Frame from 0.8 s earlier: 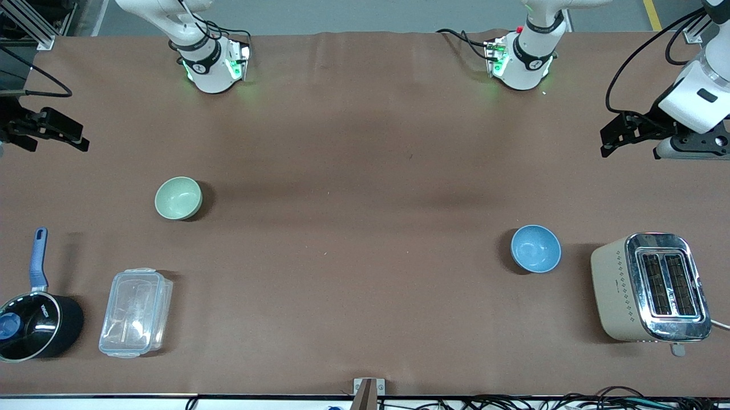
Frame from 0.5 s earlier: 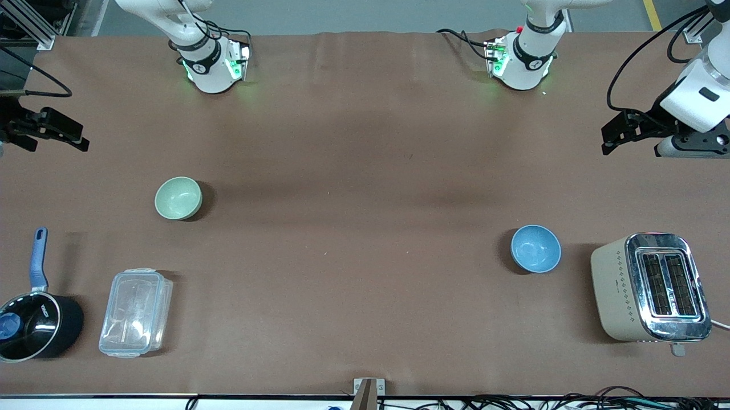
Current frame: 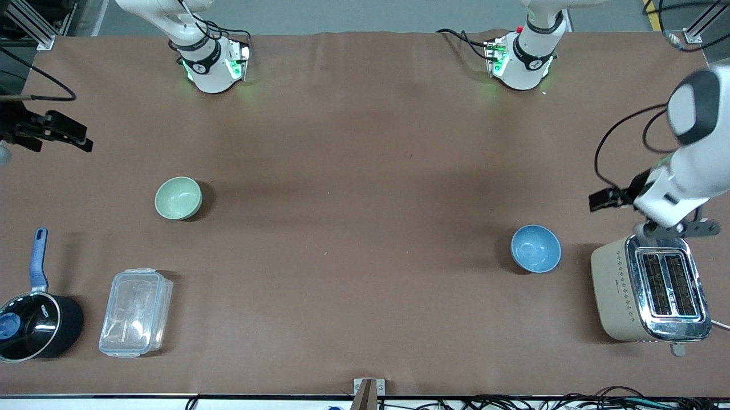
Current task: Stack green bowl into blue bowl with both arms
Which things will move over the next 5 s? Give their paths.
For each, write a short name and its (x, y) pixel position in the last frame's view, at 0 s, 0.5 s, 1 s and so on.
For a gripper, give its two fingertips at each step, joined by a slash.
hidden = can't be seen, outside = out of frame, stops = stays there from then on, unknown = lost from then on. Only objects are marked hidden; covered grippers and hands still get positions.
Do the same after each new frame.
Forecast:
green bowl: (178, 198) (178, 198) (178, 198) (178, 198) (184, 197) (179, 185) (194, 180) (254, 187) (318, 199) (345, 207) (349, 211)
blue bowl: (536, 248) (534, 251) (532, 254) (530, 257) (456, 247) (380, 226) (353, 219) (347, 219) stops
robot's left gripper: (594, 207)/(634, 205) (560, 247)/(592, 245) (549, 252)/(566, 250) (552, 256)/(554, 256) (491, 251)/(492, 251) (397, 217)/(399, 217) (366, 212)/(368, 212) (374, 240)/(396, 232) (479, 264)/(512, 247) (571, 244)/(612, 237) (606, 194)/(656, 192)
robot's right gripper: (43, 148)/(89, 147) (104, 191)/(141, 190) (137, 198)/(169, 196) (150, 199)/(179, 198) (164, 200)/(172, 200) (160, 190)/(162, 189) (158, 180)/(159, 180) (227, 187)/(229, 188) (306, 198)/(308, 199) (323, 211)/(325, 211) (328, 208)/(330, 208)

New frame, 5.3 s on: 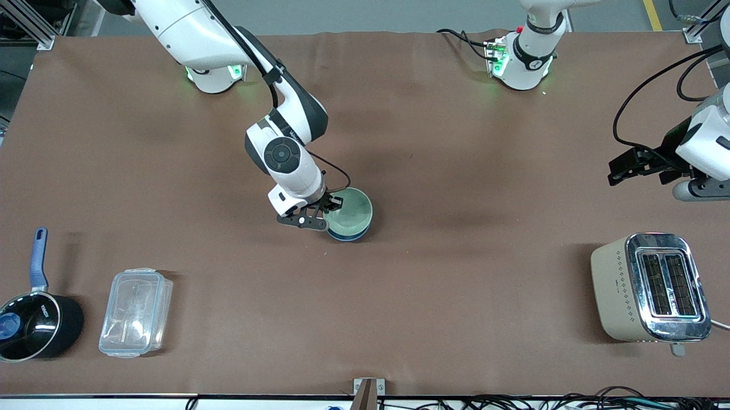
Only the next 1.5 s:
robot's left gripper: (612, 182)/(659, 181) (599, 167)/(647, 166) stops
robot's right gripper: (326, 210)/(327, 210) (323, 212)/(328, 213) (274, 205)/(300, 212) (110, 180)/(152, 187)

